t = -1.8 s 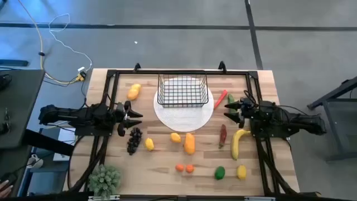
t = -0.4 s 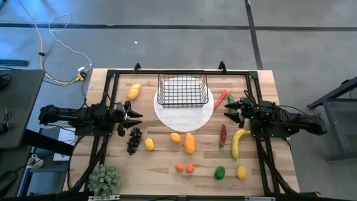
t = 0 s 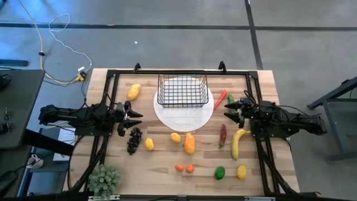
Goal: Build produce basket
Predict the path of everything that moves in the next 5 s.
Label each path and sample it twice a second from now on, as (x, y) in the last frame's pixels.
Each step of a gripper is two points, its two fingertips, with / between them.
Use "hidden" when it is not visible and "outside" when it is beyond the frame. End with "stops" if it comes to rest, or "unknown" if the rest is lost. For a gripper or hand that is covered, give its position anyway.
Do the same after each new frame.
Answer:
robot's right gripper: (223, 113)/(224, 106) (223, 113)/(224, 106) (223, 113)/(224, 106) (223, 113)/(224, 106) (224, 109)/(225, 103) (226, 100)/(231, 96) (229, 97)/(237, 96) (228, 103)/(238, 103) (230, 105)/(240, 105) (229, 105)/(239, 105) (229, 107)/(236, 107)

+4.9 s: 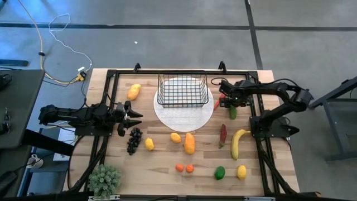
green cucumber: (232, 107) (234, 107) (231, 103) (220, 93) (210, 83) (199, 81) (191, 90) (189, 92) (190, 94) (189, 97) (187, 94)
robot's left gripper: (143, 117)/(142, 122) (143, 117)/(142, 122) (143, 117)/(142, 122) (143, 117)/(142, 122) (143, 117)/(142, 122) (143, 117)/(142, 122) (143, 117)/(142, 121) (142, 112)/(141, 115) (142, 111)/(141, 114) stops
robot's right gripper: (228, 107)/(236, 106) (231, 108)/(234, 107) (231, 103)/(234, 103) (225, 83)/(228, 82) (211, 71)/(214, 69) (194, 87)/(196, 84) (189, 93)/(190, 89) (188, 95)/(189, 92) (189, 97)/(190, 93) stops

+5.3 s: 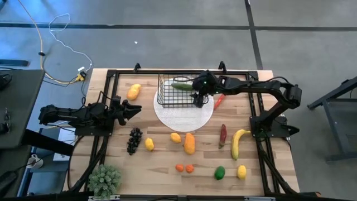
robot's left gripper: (142, 107)/(141, 110) (140, 104)/(140, 107) (136, 99)/(136, 102) (145, 99)/(145, 105) (153, 106)/(152, 113) (159, 115)/(156, 126) (157, 137)/(152, 146) (154, 145)/(148, 153) (154, 143)/(147, 150) (153, 142)/(146, 147) (152, 140)/(147, 145)
robot's right gripper: (190, 94)/(192, 89) (189, 85)/(192, 80) (190, 79)/(194, 74) (190, 80)/(194, 75) stops

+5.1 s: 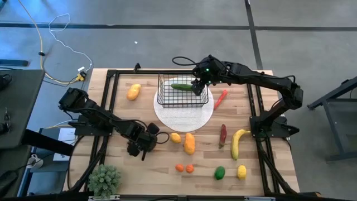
small yellow pear: hidden hidden (170, 107) (170, 105) (170, 101) (170, 97) (170, 97) (171, 100) stops
robot's left gripper: (152, 140)/(148, 144) (154, 140)/(153, 144) (165, 118)/(166, 123) (168, 89)/(170, 93) (167, 89)/(169, 92) (168, 94)/(169, 98) (167, 94)/(170, 100) (167, 94)/(169, 100) (163, 85)/(166, 92) (152, 73)/(156, 80) (152, 72)/(156, 79)
robot's right gripper: (191, 83)/(195, 78) (197, 76)/(201, 71) (207, 70)/(211, 65) (210, 69)/(215, 66) (222, 75)/(229, 74) (222, 86)/(229, 84) (229, 90)/(236, 88) (228, 94)/(235, 93) (231, 87)/(238, 87) (228, 89)/(235, 90) (223, 90)/(229, 92)

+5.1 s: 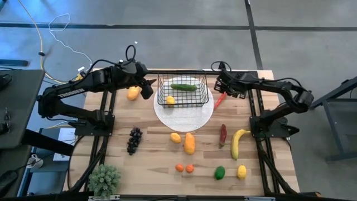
bright red chili pepper: (220, 99) (220, 99) (224, 100) (223, 98) (221, 84) (215, 67) (201, 62) (192, 72) (188, 78) (188, 82) (190, 85)
robot's left gripper: (152, 72)/(156, 79) (152, 70)/(157, 77) (152, 70)/(157, 77) (152, 70)/(156, 78) (151, 72)/(155, 79) (145, 75)/(150, 81) (146, 76)/(151, 82) (142, 75)/(151, 83) (135, 75)/(147, 82) (137, 76)/(148, 84) (132, 79)/(144, 87)
robot's right gripper: (223, 91)/(228, 93) (222, 92)/(227, 95) (223, 95)/(226, 96) (221, 93)/(222, 93) (218, 78)/(219, 78) (213, 54)/(214, 54) (195, 62)/(196, 60) (184, 72)/(184, 70) (181, 79)/(181, 78) (183, 81)/(184, 78) (183, 82)/(185, 77)

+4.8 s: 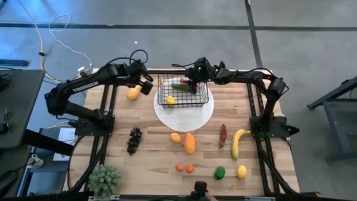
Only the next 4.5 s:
yellow oblong potato: (134, 92) (134, 92) (134, 92) (134, 92) (134, 92) (136, 88) (139, 83) (145, 77) (164, 75) (170, 79)
robot's left gripper: (135, 78)/(147, 86) (129, 82)/(141, 88) (126, 85)/(138, 90) (127, 90)/(138, 96) (126, 92)/(136, 97) (129, 93)/(134, 96) (130, 90)/(135, 92) (142, 81)/(148, 82) (161, 76)/(166, 79) (165, 83)/(170, 86)
robot's right gripper: (183, 82)/(184, 77) (183, 76)/(185, 70) (182, 70)/(184, 64) (182, 70)/(184, 64) (182, 70)/(184, 64) (183, 70)/(185, 65) (189, 64)/(192, 59) (193, 58)/(197, 54) (194, 59)/(197, 54) (196, 62)/(199, 58)

